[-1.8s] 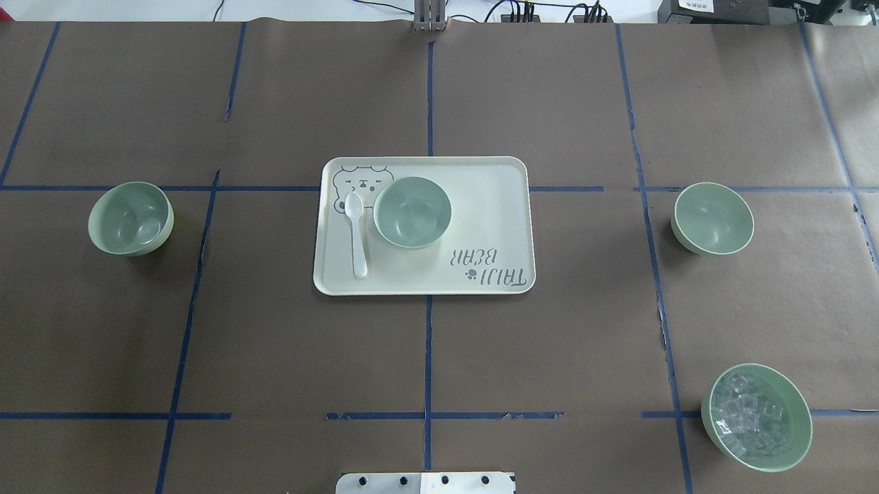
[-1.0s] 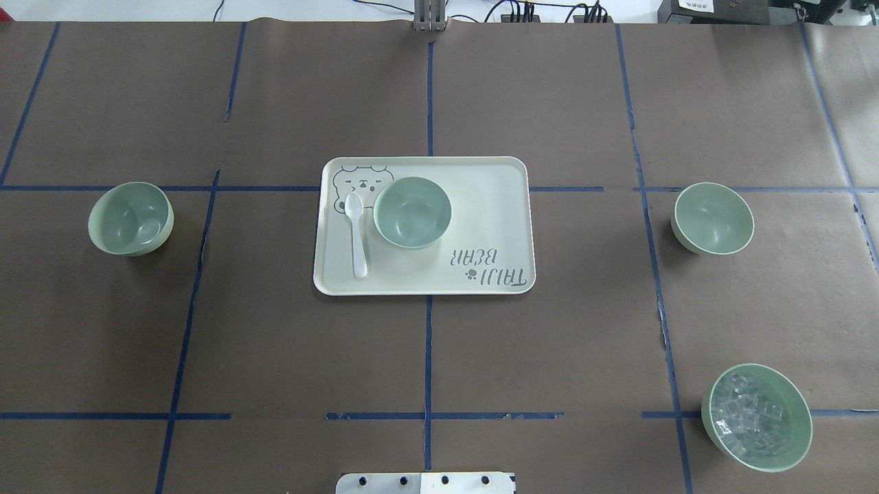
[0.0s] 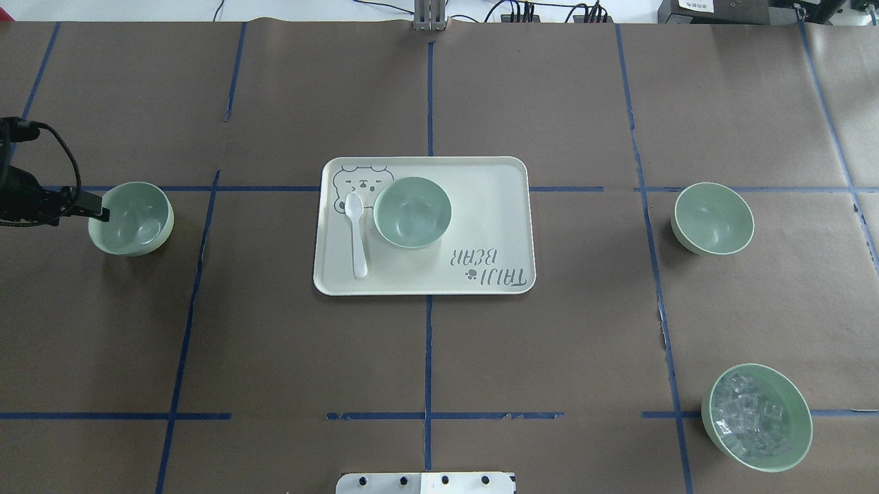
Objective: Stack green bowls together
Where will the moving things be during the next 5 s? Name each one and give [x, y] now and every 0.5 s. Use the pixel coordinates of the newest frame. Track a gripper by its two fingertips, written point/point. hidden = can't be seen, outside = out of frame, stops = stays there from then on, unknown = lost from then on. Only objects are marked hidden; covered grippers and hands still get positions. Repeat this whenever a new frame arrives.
empty green bowl: [130, 220] [130, 220] [131, 229] [137, 224] [174, 174] [225, 124] [245, 124] [271, 142] [309, 158] [365, 178] [398, 193]
empty green bowl: [713, 218] [713, 218] [713, 218] [713, 218] [713, 218] [713, 218] [713, 220] [713, 225] [720, 216] [728, 186] [727, 170]
robot's left gripper: [58, 219]/[105, 216] [84, 236]/[128, 232] [103, 241]/[114, 240] [106, 239]/[109, 239] [147, 183]/[150, 182] [201, 152]/[204, 150] [210, 151]/[213, 149] [216, 157]/[218, 155] [278, 189]/[281, 187] [330, 200]/[333, 199] [373, 225]/[376, 223]
robot's right gripper: outside outside outside outside [809, 170]/[857, 171] [743, 209]/[788, 210] [724, 229]/[766, 229] [729, 234]/[744, 234] [739, 224]/[742, 224] [746, 193]/[748, 193] [744, 178]/[746, 179]

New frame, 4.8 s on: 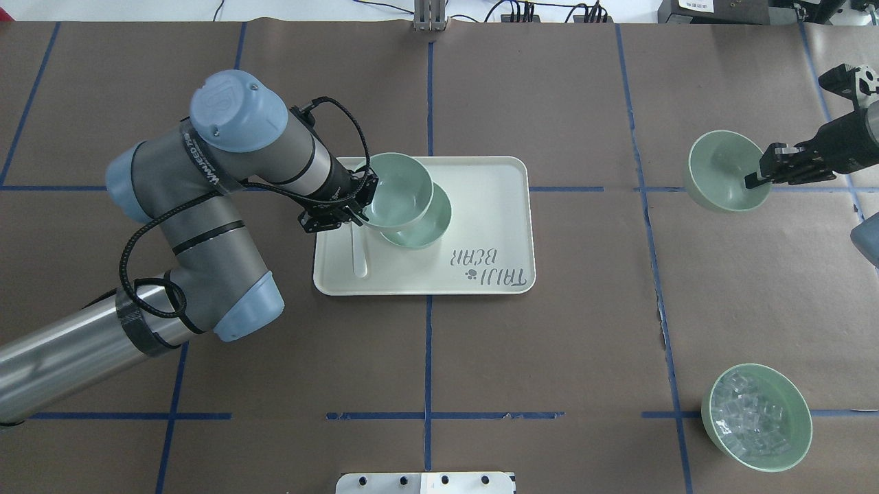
empty green bowl: [394, 192] [404, 194] [412, 197] [412, 202] stops
empty green bowl: [728, 172] [726, 167] [724, 162] [711, 150] [698, 138] [603, 142] [506, 164] [445, 184] [413, 192] [413, 196] [413, 200]
robot's left gripper: [359, 218]/[362, 216] [378, 225]/[381, 223] [378, 222]/[381, 220] [367, 225]/[394, 203] [330, 202]/[375, 173] [256, 168]/[310, 145] [170, 141]/[229, 126] [95, 118]/[158, 110] [83, 118]/[146, 112] stops
robot's right gripper: [745, 183]/[747, 184] [743, 176]/[745, 177] [743, 176]/[745, 176] [742, 175]/[744, 176] [718, 154]/[721, 155] [626, 148]/[628, 149] [529, 181]/[532, 182] [461, 206]/[464, 206] [448, 206]/[451, 206] [444, 201]/[447, 202] [432, 194]/[461, 201]

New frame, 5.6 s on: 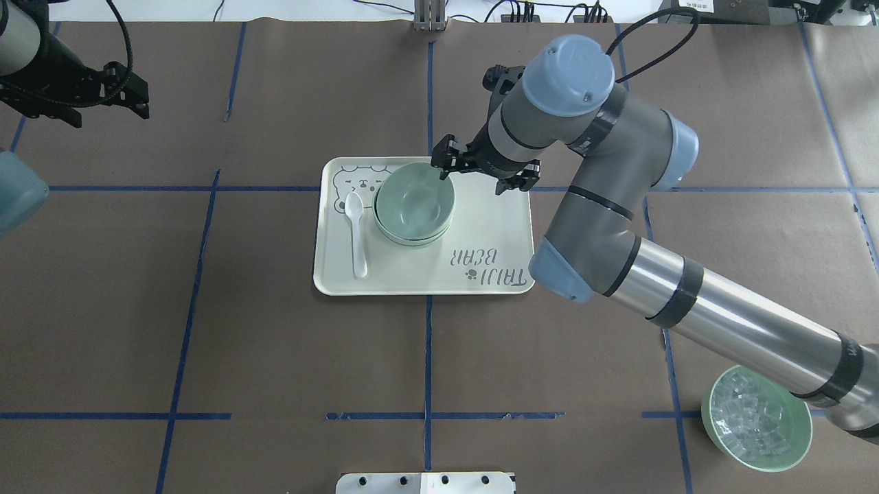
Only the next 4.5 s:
robot's left gripper: [81, 121]/[144, 114] [29, 121]/[92, 120] outside outside outside outside outside stops
robot's right gripper: [451, 174]/[501, 188] [566, 171]/[621, 172] [747, 170]/[799, 161] outside outside outside stops

